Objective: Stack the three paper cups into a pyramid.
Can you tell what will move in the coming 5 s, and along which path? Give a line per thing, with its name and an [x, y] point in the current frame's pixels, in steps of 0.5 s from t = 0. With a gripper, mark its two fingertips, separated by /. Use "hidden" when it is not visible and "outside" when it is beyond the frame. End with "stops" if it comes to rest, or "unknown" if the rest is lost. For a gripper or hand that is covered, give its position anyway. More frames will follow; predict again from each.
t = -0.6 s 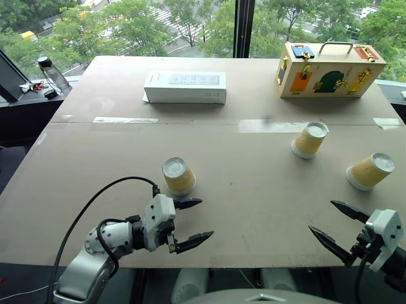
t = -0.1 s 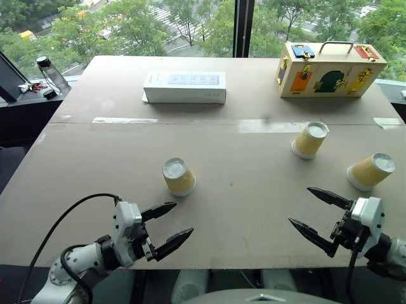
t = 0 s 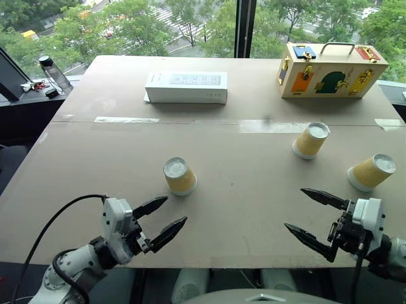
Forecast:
yellow paper cup: [180, 177] [182, 173] [185, 170] [218, 160] [226, 161] [225, 161] [223, 161] [223, 161] [222, 161] [217, 161] [217, 161]
yellow paper cup: [370, 172] [370, 172] [370, 172] [370, 172] [370, 172] [370, 172] [358, 173] [319, 174] [256, 168] [246, 168] [249, 169]
left gripper: [168, 197]/[187, 217] [171, 182]/[187, 196] [174, 166]/[187, 175] [209, 152]/[219, 163] [214, 152]/[224, 168] [201, 159]/[211, 188] [209, 168]/[215, 203] [192, 172]/[201, 204] [173, 179]/[183, 207] [173, 177]/[185, 205] [183, 171]/[194, 202]
right gripper: [300, 189]/[284, 223] [299, 190]/[282, 225] [298, 191]/[280, 227] [305, 188]/[282, 223] [323, 178]/[294, 205] [376, 153]/[343, 161] [372, 160]/[352, 163] [336, 160]/[313, 169] [264, 150]/[249, 168] [256, 149]/[240, 170] [293, 130]/[272, 148]

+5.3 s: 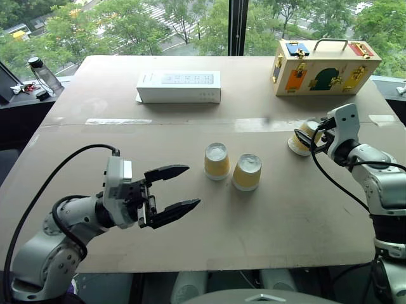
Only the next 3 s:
yellow paper cup: [306, 137] [310, 134] [297, 138] [296, 133] [285, 120] [262, 131] [240, 143]
left gripper: [190, 167]/[200, 199] [190, 170]/[202, 203] [193, 170]/[205, 203] [188, 166]/[202, 197] [171, 157]/[189, 183] [163, 169]/[178, 196] [155, 181]/[167, 208]
right gripper: [319, 119]/[294, 130] [321, 122]/[308, 125] [322, 115]/[297, 129] [315, 116]/[293, 126] [299, 105]/[278, 116] [272, 111]/[254, 131] [245, 118]/[229, 147]

